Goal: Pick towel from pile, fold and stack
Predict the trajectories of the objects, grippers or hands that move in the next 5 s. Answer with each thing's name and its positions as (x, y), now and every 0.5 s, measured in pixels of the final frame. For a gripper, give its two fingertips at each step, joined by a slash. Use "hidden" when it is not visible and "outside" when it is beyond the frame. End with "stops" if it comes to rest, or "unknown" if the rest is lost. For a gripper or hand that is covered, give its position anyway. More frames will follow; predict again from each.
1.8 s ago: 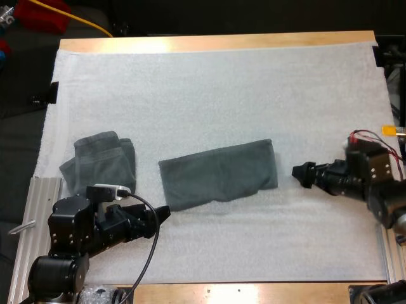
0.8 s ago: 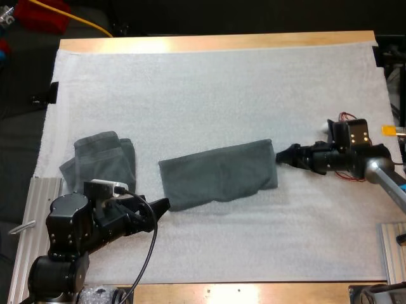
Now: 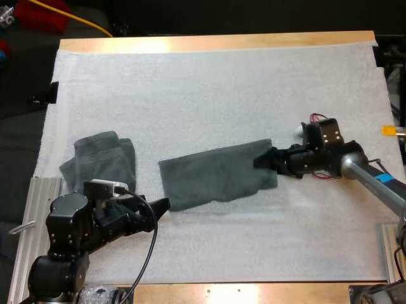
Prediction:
dark grey towel: (219, 175) (219, 175) (245, 179) (271, 182) (289, 184) (291, 184) (282, 185) (273, 185) (270, 186) (268, 187) (262, 188)
robot's left gripper: (149, 201)/(167, 200) (151, 202)/(169, 202) (157, 207)/(173, 207) (157, 207)/(173, 208) (151, 210)/(170, 206) stops
robot's right gripper: (258, 166)/(278, 164) (258, 170)/(270, 170) (280, 170)/(281, 170) (324, 180)/(325, 180) (342, 175)/(343, 174) (330, 179)/(331, 179) (300, 177)/(301, 177) (273, 181)/(274, 180) (261, 186)/(269, 185) (238, 191)/(255, 187) (222, 200)/(237, 194)

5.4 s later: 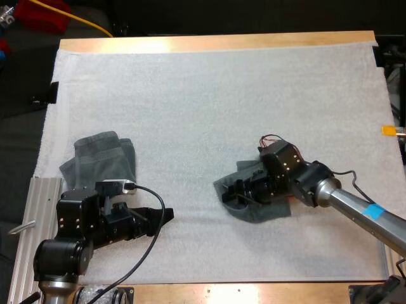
dark grey towel: (255, 191) (255, 191) (255, 191) (255, 191) (255, 191) (255, 191) (256, 188) (259, 185) (271, 183) (282, 182) (285, 184)
robot's right gripper: (227, 196)/(243, 190) (250, 175)/(271, 168) (249, 200)/(270, 191) (235, 214)/(250, 195) (234, 214)/(244, 191) (231, 215)/(241, 193) (239, 199)/(240, 195) (245, 180)/(246, 179) (274, 164)/(275, 163) (327, 163)/(327, 163) (332, 172)/(333, 171)

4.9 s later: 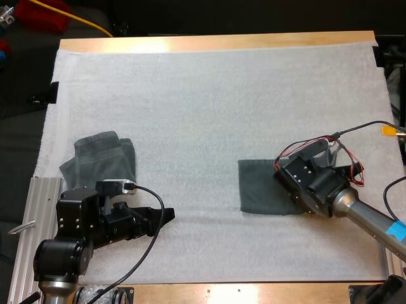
dark grey towel: (287, 183) (277, 185) (272, 187) (269, 187) stops
robot's left gripper: (155, 213)/(173, 209) (155, 213)/(173, 209) (155, 213)/(173, 209) (155, 211)/(173, 208) (155, 211)/(173, 208) (155, 211)/(173, 208) (158, 208)/(175, 206) (173, 199)/(188, 197) (210, 192)/(227, 189) (228, 191)/(247, 185) (244, 195)/(265, 188)
robot's right gripper: (336, 170)/(337, 169) (292, 175)/(293, 174) (268, 186)/(269, 185) (255, 184)/(255, 184) (241, 194)/(258, 185) (226, 203)/(245, 190) (251, 185)/(274, 171) (270, 189)/(296, 174) (274, 191)/(300, 176) stops

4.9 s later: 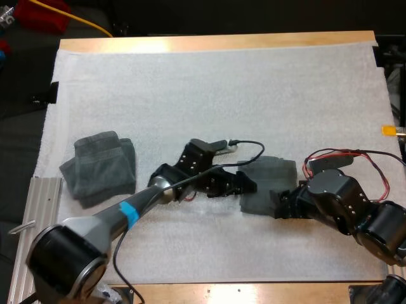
dark grey towel: (268, 186) (268, 186) (269, 185) (267, 183) (249, 176) (227, 167) (199, 157) (171, 146) (119, 149) (103, 156) (98, 165)
robot's left gripper: (242, 193)/(263, 186) (245, 197)/(265, 187) (261, 202)/(283, 192) (269, 200)/(278, 196) (268, 191)/(269, 191) (233, 171)/(234, 171) (213, 160)/(214, 159) (178, 148)/(179, 148) (122, 148)/(123, 148) (106, 155)/(107, 155) (91, 165)/(93, 164)
robot's right gripper: (274, 192)/(299, 177) (274, 192)/(299, 177) (273, 194)/(299, 177) (275, 193)/(301, 177) (268, 200)/(292, 183) (255, 194)/(277, 176) (248, 186)/(270, 169) stops

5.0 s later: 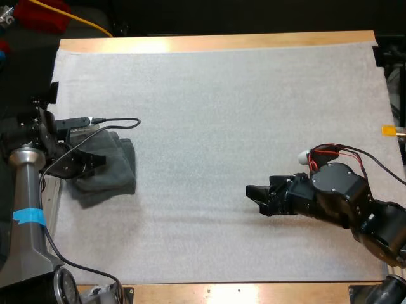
robot's left gripper: (91, 165)/(93, 164) (56, 172)/(83, 166) (54, 148)/(81, 142) (75, 150)/(103, 142) (92, 155)/(117, 146) (79, 147)/(107, 138) (87, 141)/(115, 135) (104, 152)/(135, 153) (105, 167)/(138, 172) (87, 206)/(122, 216) (81, 245)/(117, 258)
robot's right gripper: (248, 188)/(270, 171) (248, 189)/(269, 172) (246, 191)/(267, 174) (246, 191)/(267, 174) (246, 191)/(267, 174) (246, 191)/(267, 174) (247, 192)/(268, 173) (323, 171)/(352, 160) (370, 180)/outside (372, 198)/outside (376, 218)/outside

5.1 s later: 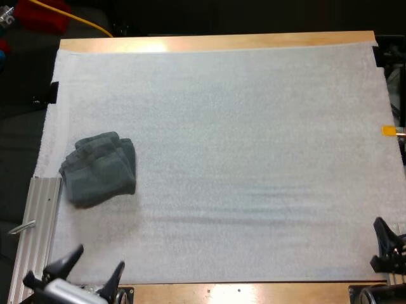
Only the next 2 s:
robot's left gripper: (82, 253)/(118, 266) (85, 270)/(120, 284) (81, 244)/(118, 259) (102, 224)/(134, 236) (106, 224)/(137, 235)
robot's right gripper: (378, 223)/outside (385, 240)/outside (383, 211)/outside (363, 212)/(399, 206) (359, 218)/(392, 212)

